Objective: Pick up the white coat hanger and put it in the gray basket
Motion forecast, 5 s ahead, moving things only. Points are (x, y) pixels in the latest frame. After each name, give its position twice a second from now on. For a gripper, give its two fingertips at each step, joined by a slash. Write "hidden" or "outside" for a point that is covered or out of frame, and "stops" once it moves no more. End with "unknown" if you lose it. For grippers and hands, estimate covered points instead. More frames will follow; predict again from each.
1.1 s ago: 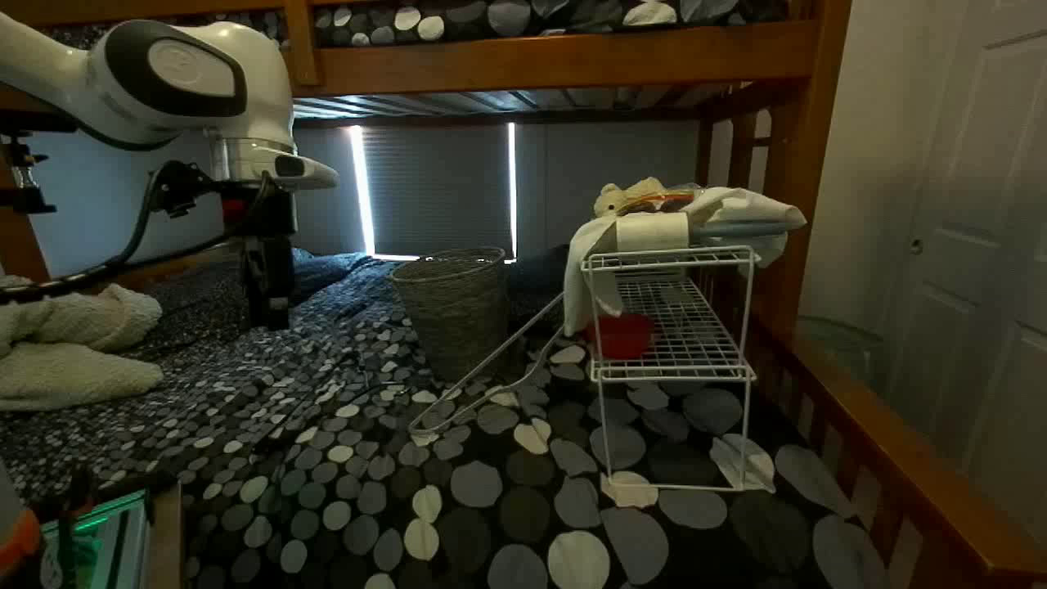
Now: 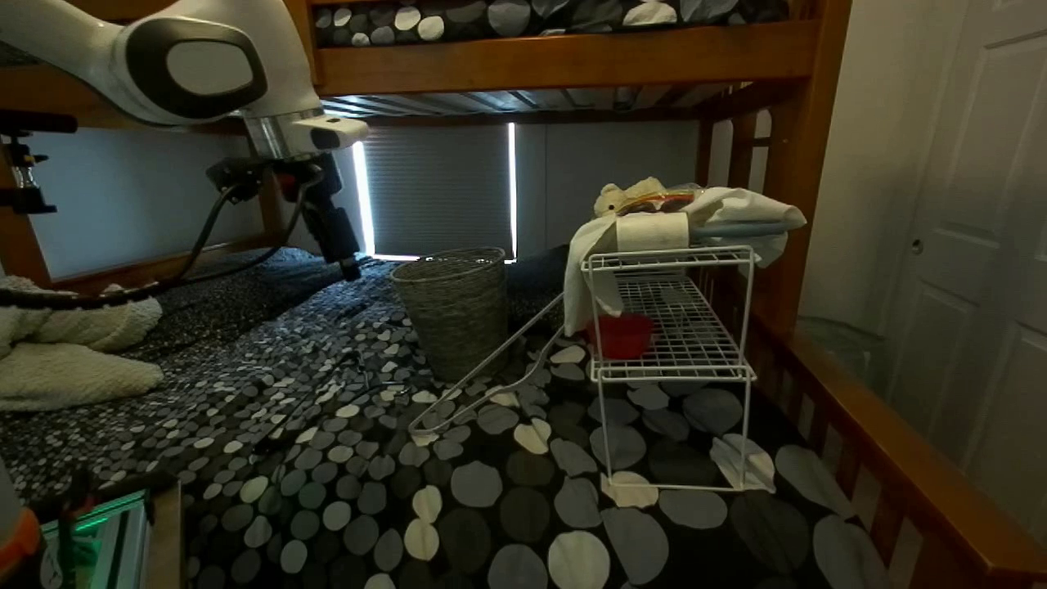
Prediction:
white coat hanger: (497, 366) (497, 366) (497, 366) (497, 366) (497, 366) (493, 364) (456, 328) (442, 295) (453, 233) (464, 171) (477, 145)
gripper: (356, 277)/(336, 261) (447, 268)/(427, 242) (501, 292)/(482, 265) (549, 318)/(527, 294) (547, 324)/(534, 310) (550, 314)/(549, 313) (496, 290)/(495, 289) (497, 245)/(496, 244) (498, 143)/(496, 142) (485, 103)/(484, 101) (495, 96)/(494, 94)

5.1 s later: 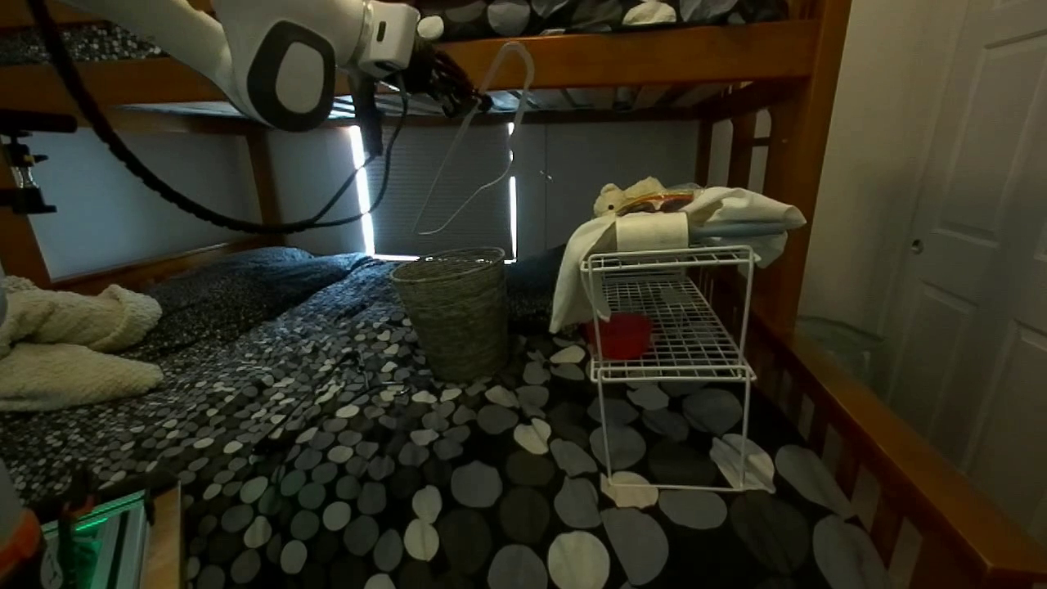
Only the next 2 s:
white coat hanger: (481, 142) (459, 163) (442, 177) (443, 231) (443, 288)
gripper: (490, 104)/(489, 103) (460, 128)/(459, 126) (439, 142)/(438, 141) (447, 177)/(446, 176) (457, 204)/(447, 197)

